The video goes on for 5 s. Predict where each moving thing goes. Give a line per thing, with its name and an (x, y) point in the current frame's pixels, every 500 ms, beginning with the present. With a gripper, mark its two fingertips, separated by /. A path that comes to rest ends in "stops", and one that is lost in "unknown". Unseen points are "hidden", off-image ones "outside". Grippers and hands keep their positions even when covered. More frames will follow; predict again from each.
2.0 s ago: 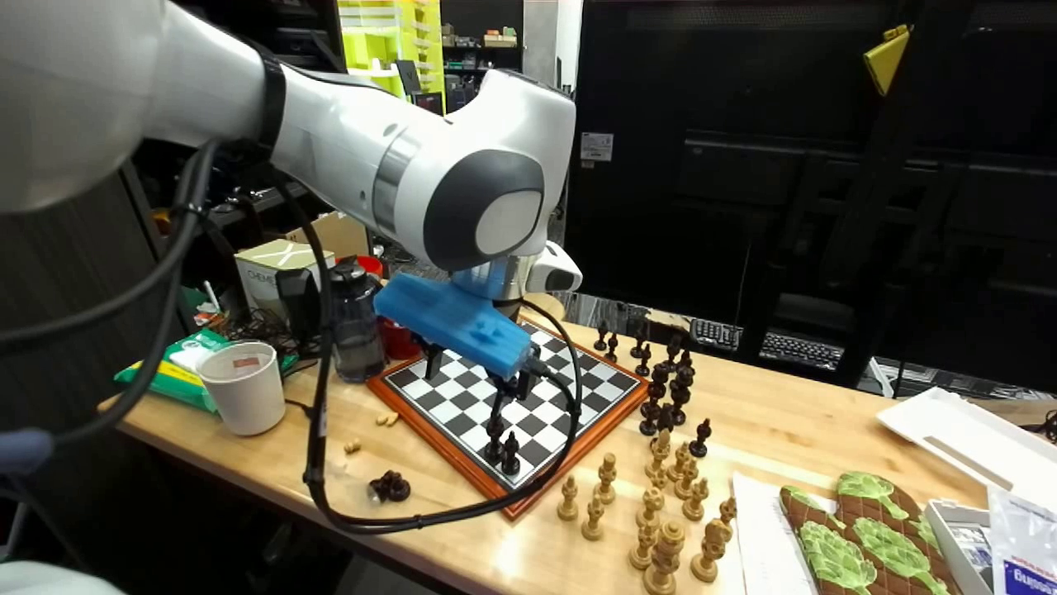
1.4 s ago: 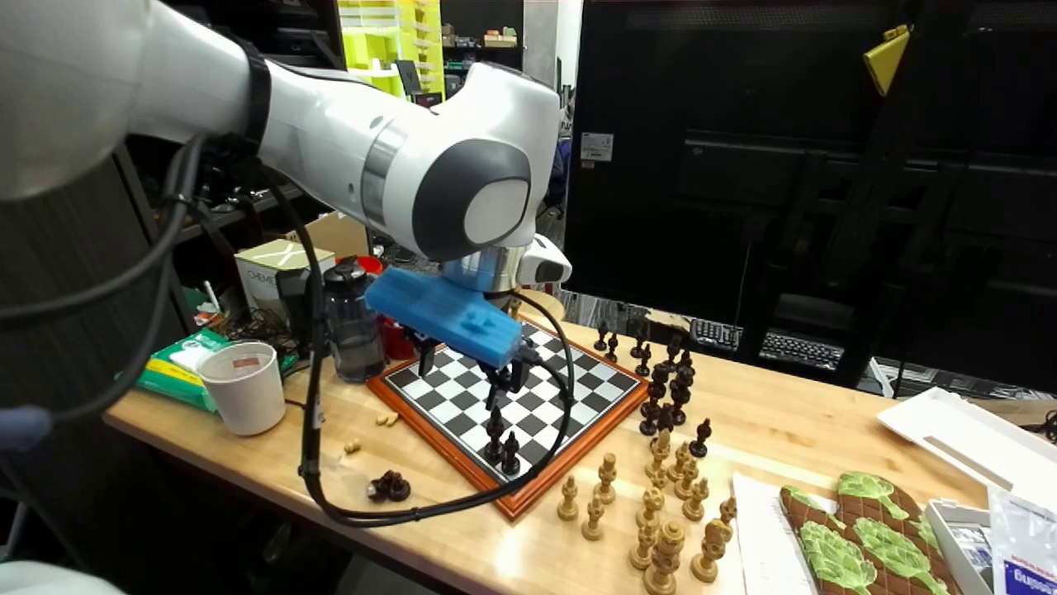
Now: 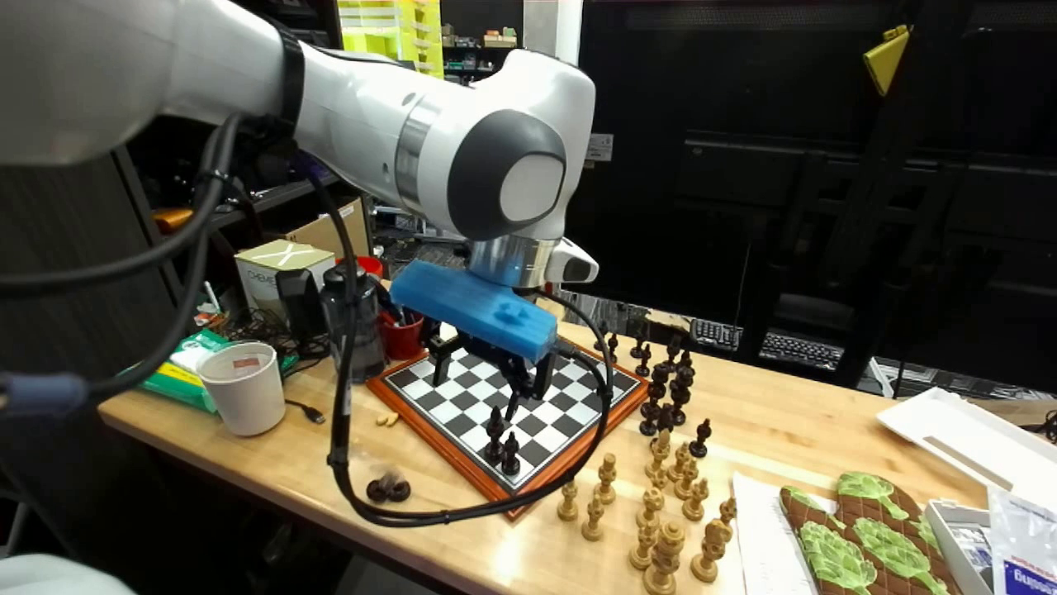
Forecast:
gripper: (509, 417)/(443, 387) (507, 415)/(441, 385) (510, 411)/(445, 382) (511, 403)/(446, 375) (503, 372)/(445, 349) (515, 340)/(467, 316) (521, 322)/(477, 298) (521, 302)/(488, 275) (503, 273)/(483, 243) (514, 267)/(500, 237) (500, 266)/(489, 240)

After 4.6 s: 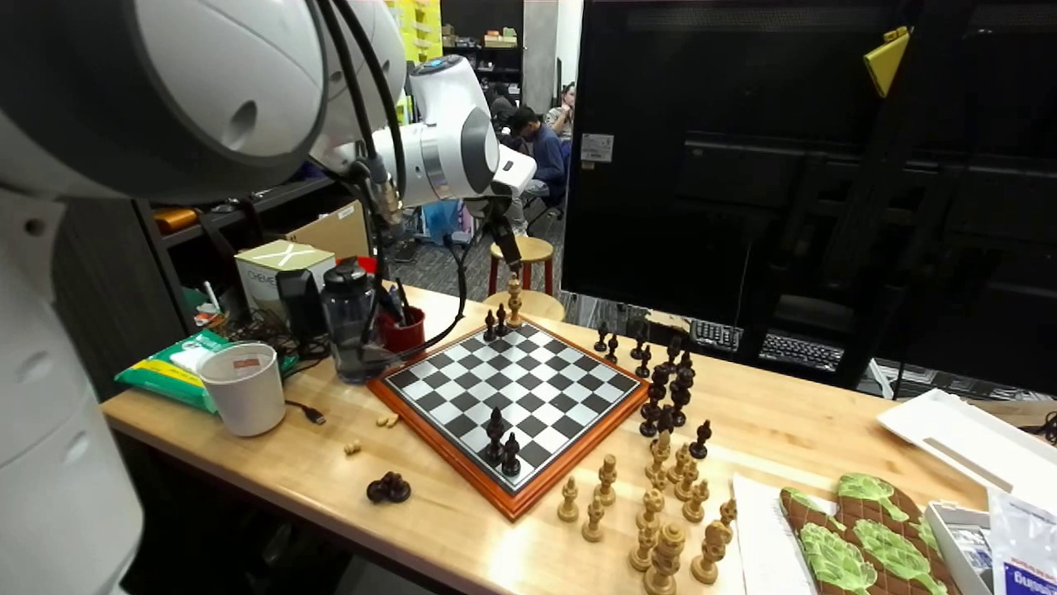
gripper: (516, 268)/(502, 238) (493, 263)/(481, 237) (472, 258)/(461, 231) (471, 265)/(460, 241) (485, 267)/(476, 244) (520, 253)/(511, 230) (522, 252)/(513, 228) (522, 252)/(513, 228) (522, 253)/(513, 229) (534, 256)/(525, 234) (580, 243)/(566, 224)

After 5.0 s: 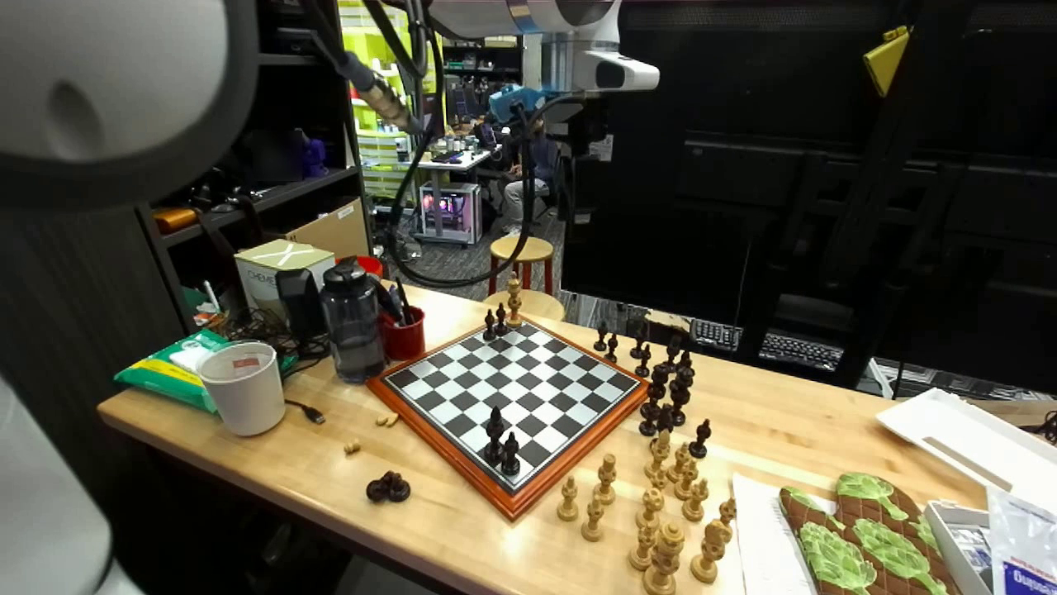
gripper: (580, 243)/(566, 224) (632, 236)/(612, 219) (684, 240)/(657, 223) (710, 237)/(680, 222) (734, 257)/(700, 240) (743, 281)/(710, 261) (745, 301)/(713, 280) (743, 317)/(711, 296) (735, 333)/(705, 310) stops

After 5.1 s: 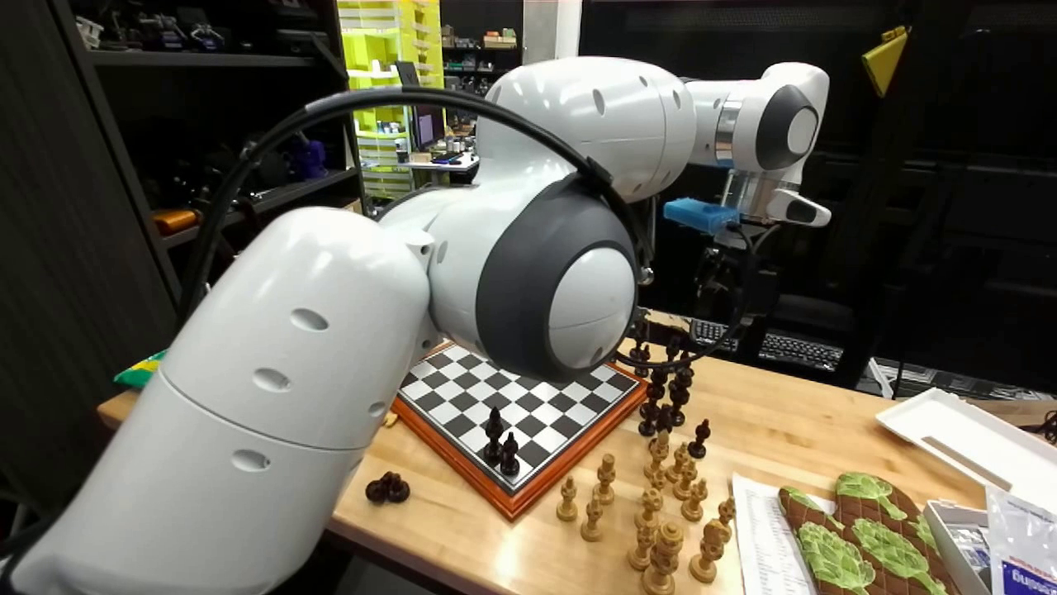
gripper: (731, 339)/(701, 317) (720, 344)/(691, 322) (718, 355)/(690, 331) (709, 368)/(683, 341) (697, 377)/(672, 350) (711, 389)/(686, 361) (709, 396)/(686, 371) (719, 386)/(691, 359) (722, 381)/(692, 354) (715, 379)/(684, 351) (704, 379)/(674, 351)

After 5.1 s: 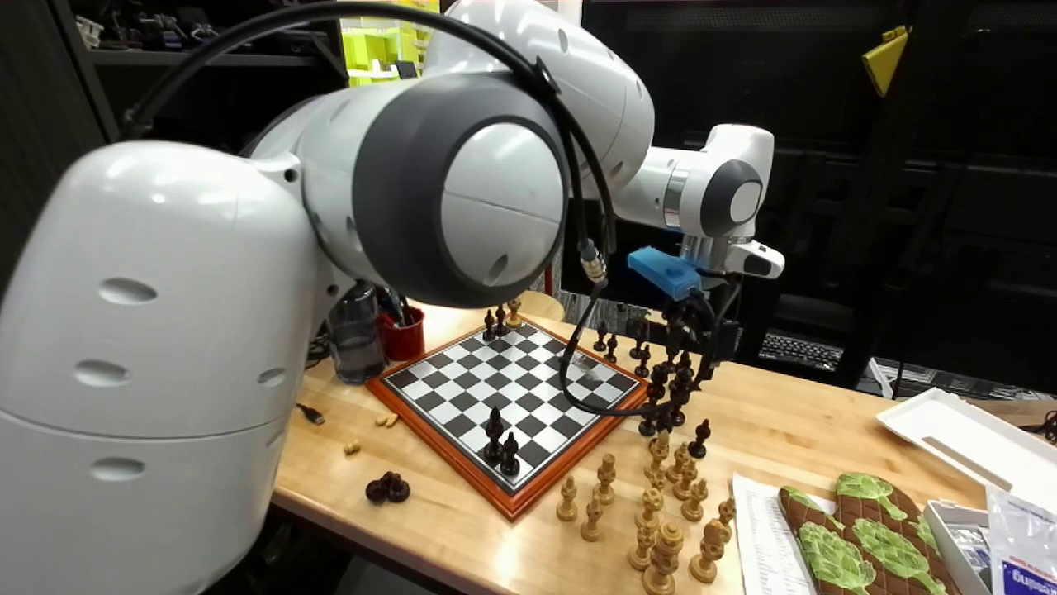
gripper: (702, 379)/(672, 351) (690, 381)/(673, 364) (681, 374)/(681, 373) (680, 373)/(680, 373) (673, 364)/(672, 364) (675, 363)/(661, 349) (688, 372)/(659, 345) (697, 382)/(668, 355) (702, 387)/(672, 360) (697, 390)/(674, 369) (689, 384)/(679, 376)

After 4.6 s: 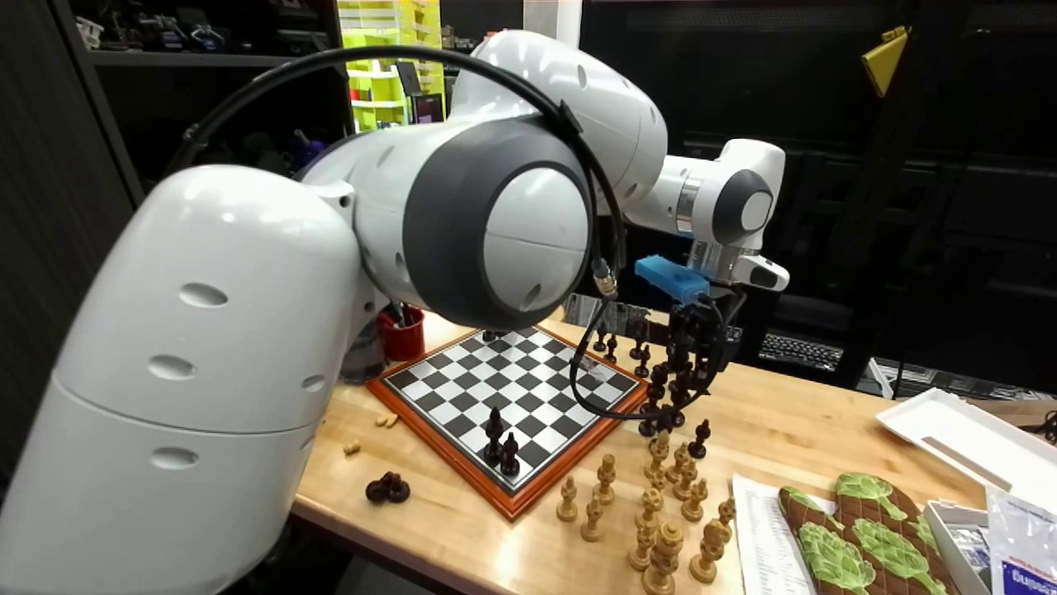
tall black chess piece: (680, 393) (679, 388) (678, 383) (690, 370) (709, 351) (686, 335) (640, 323) (606, 337) (570, 339) (548, 346) (552, 352)
gripper: (695, 390)/(675, 372) (688, 384)/(679, 375) (687, 379)/(678, 371) (690, 354)/(681, 346) (717, 336)/(706, 330) (690, 320)/(679, 315) (640, 301)/(631, 297) (607, 320)/(598, 315) (568, 323)/(559, 319) (545, 327)/(537, 323) (550, 339)/(541, 335)

